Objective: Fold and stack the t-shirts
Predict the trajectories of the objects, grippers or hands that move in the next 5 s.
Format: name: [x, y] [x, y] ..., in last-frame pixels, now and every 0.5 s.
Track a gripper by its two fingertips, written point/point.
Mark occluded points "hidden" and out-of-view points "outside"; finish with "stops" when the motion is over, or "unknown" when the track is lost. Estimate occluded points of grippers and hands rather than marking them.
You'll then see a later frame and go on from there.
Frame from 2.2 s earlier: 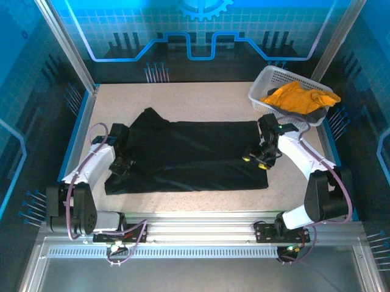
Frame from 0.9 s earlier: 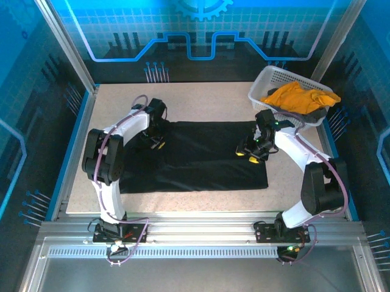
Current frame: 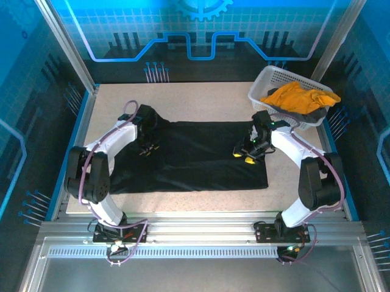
black t-shirt: [186, 156] [186, 156] [186, 156] [186, 157] [186, 160] [185, 163] stops
robot's left gripper: [149, 152]/[155, 148] [163, 154]/[165, 153] [153, 148]/[156, 145] [136, 176]/[138, 174] [137, 176]/[138, 174] [129, 180]/[131, 177] [138, 117]/[144, 108] [149, 114]/[155, 106] [154, 116]/[154, 116] [149, 112]/[149, 112] [150, 119]/[150, 118]
robot's right gripper: [236, 155]/[245, 160] [237, 158]/[246, 163] [242, 163]/[249, 167] [251, 163]/[256, 165] [248, 175]/[254, 178] [247, 188]/[254, 190] [244, 141]/[253, 146] [244, 134]/[253, 139] [247, 136]/[255, 141] [255, 127]/[260, 132] [256, 135]/[262, 139]

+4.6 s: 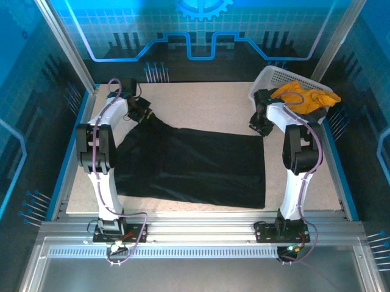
black t-shirt: [185, 164] [185, 164] [185, 165] [183, 172] [183, 176] stops
robot's left gripper: [149, 115]/[149, 114] [150, 119]/[150, 118] [147, 121]/[147, 120] [130, 149]/[130, 149] [129, 176]/[129, 175] [126, 179]/[126, 179] [122, 180]/[127, 170] [119, 153]/[124, 143] [117, 150]/[122, 142] [119, 149]/[119, 148] [122, 147]/[122, 147]
robot's right gripper: [255, 129]/[261, 133] [256, 136]/[262, 140] [259, 136]/[259, 136] [261, 148]/[261, 148] [263, 170]/[263, 170] [263, 171]/[263, 171] [261, 170]/[265, 172] [251, 165]/[255, 167] [251, 159]/[254, 160] [255, 165]/[259, 167] [252, 151]/[255, 153]

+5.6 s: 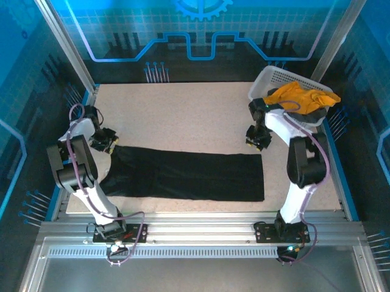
black t-shirt: [183, 175] [191, 167] [198, 160] [200, 158] stops
robot's left gripper: [112, 149]/[116, 143] [167, 163]/[172, 159] [194, 157]/[199, 154] [167, 151]/[174, 144] [152, 175]/[154, 172] [157, 178]/[162, 173] [156, 176]/[157, 176] [149, 176]/[149, 176] [134, 176]/[141, 173] [174, 170]/[180, 170] [174, 171]/[181, 172]
robot's right gripper: [252, 146]/[256, 148] [244, 168]/[251, 173] [250, 149]/[256, 154] [260, 151]/[270, 158] [256, 152]/[268, 160] [251, 158]/[262, 165] [251, 158]/[262, 165] [251, 158]/[262, 165] [250, 158]/[262, 164] [240, 154]/[252, 159] [237, 153]/[250, 159]

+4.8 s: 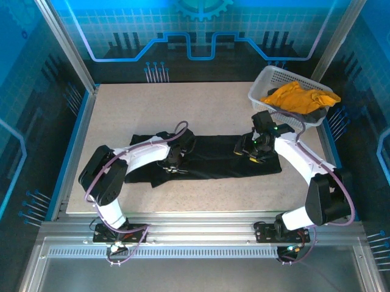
robot's left gripper: [176, 171]/[183, 172] [173, 170]/[178, 171] [175, 171]/[175, 172] [183, 172]/[183, 172] [184, 172]/[190, 171] [140, 163]/[146, 159] [142, 163]/[148, 159] [146, 163]/[150, 160] [147, 161]/[147, 161] [143, 148]/[144, 147] [142, 149]/[143, 149]
robot's right gripper: [238, 152]/[250, 158] [237, 153]/[249, 159] [237, 153]/[249, 159] [237, 153]/[249, 159] [238, 154]/[249, 160] [227, 150]/[238, 156] [220, 146]/[231, 151] [220, 147]/[230, 153] [220, 147]/[230, 153] [221, 148]/[231, 153] [224, 149]/[234, 154]

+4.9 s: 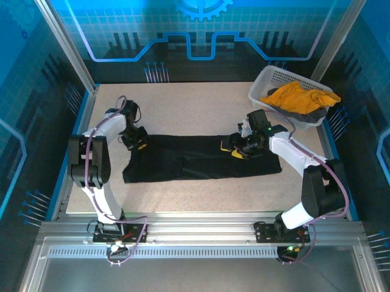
black t-shirt: [202, 158] [202, 157] [202, 153] [203, 148] [201, 144] [200, 144] [200, 144] [197, 147] [194, 150] [193, 131] [192, 126]
robot's left gripper: [143, 147]/[143, 147] [133, 151]/[140, 146] [160, 165]/[163, 162] [169, 118]/[172, 114] [185, 105]/[190, 97] [179, 149]/[186, 142] [187, 199]/[194, 193] [187, 202]/[188, 202] [178, 203]/[179, 203] [178, 154]/[178, 154] [175, 129]/[175, 128]
robot's right gripper: [222, 148]/[232, 154] [248, 144]/[254, 147] [257, 150]/[262, 150] [234, 176]/[240, 176] [208, 177]/[216, 179] [234, 177]/[246, 180] [232, 186]/[239, 187] [228, 189]/[228, 189] [222, 192]/[222, 192] [216, 152]/[217, 152] [211, 125]/[211, 126]

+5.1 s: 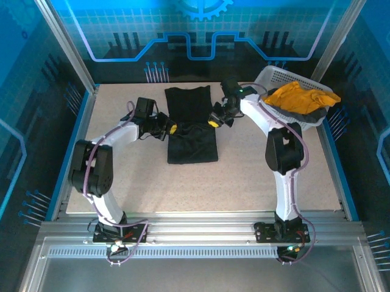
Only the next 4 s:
black t-shirt: [191, 125] [191, 125] [191, 125] [191, 123] [193, 132] [196, 144] [195, 132] [195, 127] [194, 128]
robot's left gripper: [175, 128]/[175, 128] [164, 140]/[170, 129] [168, 169]/[171, 160] [174, 157]/[174, 157] [173, 166]/[173, 165] [171, 169]/[171, 168] [170, 118]/[170, 118] [165, 113]/[168, 103] [199, 148]/[204, 135]
robot's right gripper: [211, 124]/[211, 124] [216, 124]/[227, 131] [212, 154]/[221, 161] [212, 153]/[212, 153] [216, 161]/[216, 161] [218, 166]/[219, 167] [212, 118]/[213, 119] [211, 104]/[218, 111] [224, 125]/[232, 133]

